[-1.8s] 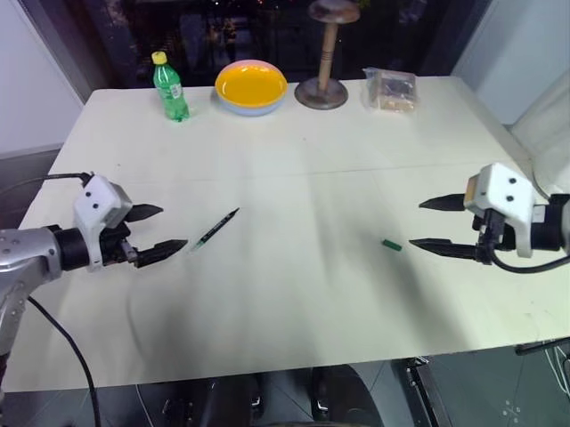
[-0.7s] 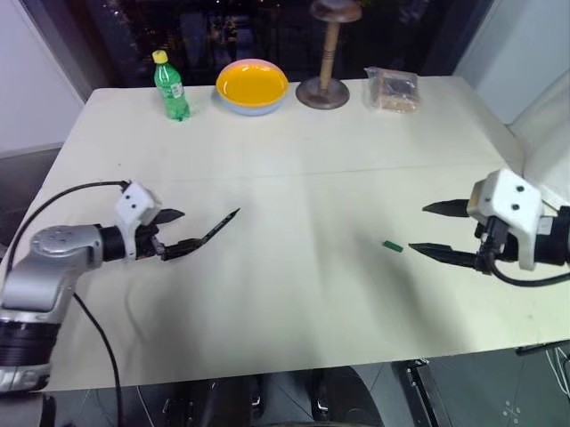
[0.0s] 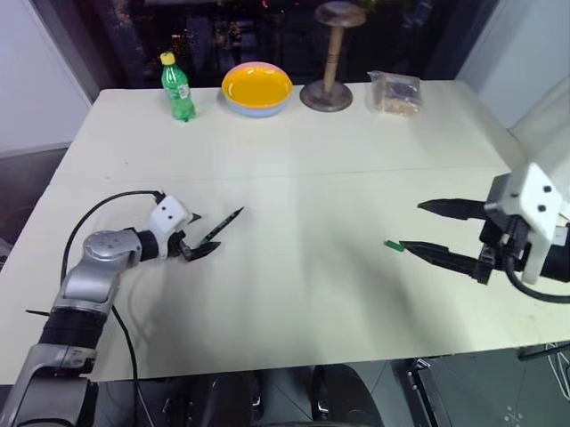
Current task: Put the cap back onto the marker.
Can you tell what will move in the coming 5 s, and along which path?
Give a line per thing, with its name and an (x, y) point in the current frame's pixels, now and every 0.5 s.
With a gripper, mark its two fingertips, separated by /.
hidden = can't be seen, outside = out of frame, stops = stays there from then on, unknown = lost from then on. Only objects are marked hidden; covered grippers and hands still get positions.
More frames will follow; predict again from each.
black marker: (218, 230) (221, 228) (223, 229) (224, 233) (232, 221) (241, 209) (237, 219) (235, 224) (242, 224) (254, 222) (263, 220)
green marker cap: (395, 246) (395, 246) (395, 246) (395, 246) (395, 246) (395, 246) (395, 246) (396, 245) (383, 240) (362, 233) (339, 224)
left gripper: (202, 217)/(222, 242) (210, 216)/(227, 238) (217, 221)/(228, 235) (224, 230)/(227, 236) (232, 218)/(234, 225) (240, 205)/(242, 214) (236, 215)/(238, 224) (233, 221)/(235, 229) (240, 220)/(242, 228) (251, 218)/(252, 226) (261, 216)/(262, 224)
right gripper: (417, 206)/(398, 242) (411, 198)/(391, 235) (412, 194)/(391, 231) (418, 196)/(398, 230) (415, 211)/(398, 239) (412, 226)/(397, 247) (405, 233)/(390, 252) (398, 240)/(390, 251) (384, 238)/(380, 245) (362, 229)/(360, 238) (340, 219)/(338, 230)

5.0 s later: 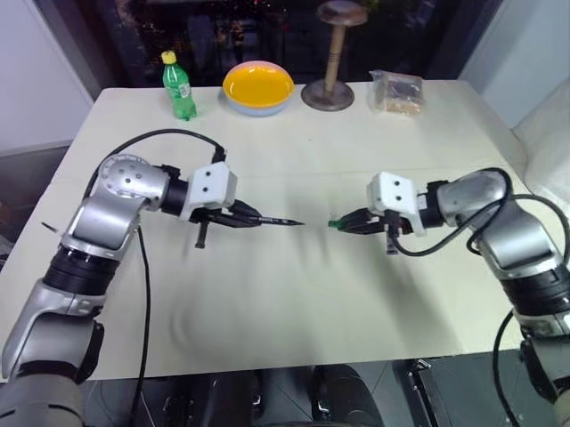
black marker: (263, 220) (264, 219) (266, 218) (268, 218) (269, 217) (271, 216) (271, 214) (269, 212) (267, 209) stops
green marker cap: (339, 224) (329, 224) (323, 223) (320, 222) (317, 222) (314, 220) (310, 217) (303, 213) (301, 211) stops
left gripper: (261, 216)/(262, 224) (262, 216)/(263, 224) (264, 215)/(265, 223) (265, 214)/(266, 222) (267, 213)/(268, 221) (269, 212)/(269, 220) (268, 211)/(269, 218) (266, 208)/(267, 215) (265, 206)/(265, 213) stops
right gripper: (340, 219)/(338, 230) (329, 218)/(327, 228) (323, 218)/(321, 227) (320, 217)/(318, 227) (317, 217)/(315, 226) (314, 215)/(312, 225) (309, 212)/(307, 222) (302, 209)/(301, 217) (300, 206)/(299, 214) stops

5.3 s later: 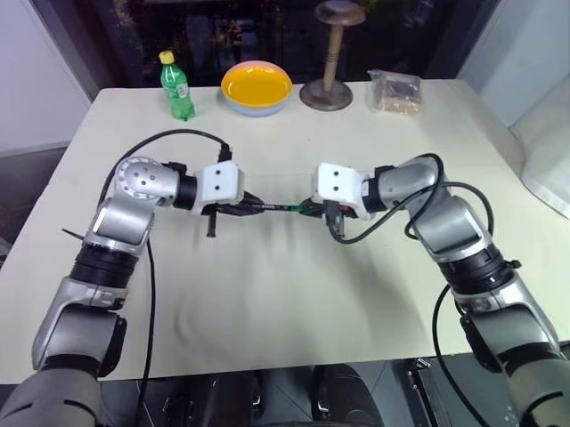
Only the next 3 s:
black marker: (265, 207) (254, 208) (241, 208) (204, 227) (170, 242) (165, 250) (154, 249)
green marker cap: (301, 208) (287, 203) (269, 196) (223, 210) (181, 218) (174, 229) (162, 230)
left gripper: (263, 203)/(265, 211) (250, 205)/(252, 212) (234, 207)/(237, 214) (197, 230)/(203, 234) (166, 246)/(173, 248) (159, 256)/(167, 257) (132, 251)/(185, 257)
right gripper: (300, 204)/(298, 213) (303, 194)/(300, 215) (307, 181)/(302, 218) (320, 164)/(314, 208) (333, 158)/(330, 205) (332, 160)/(330, 206) (338, 163)/(335, 209)

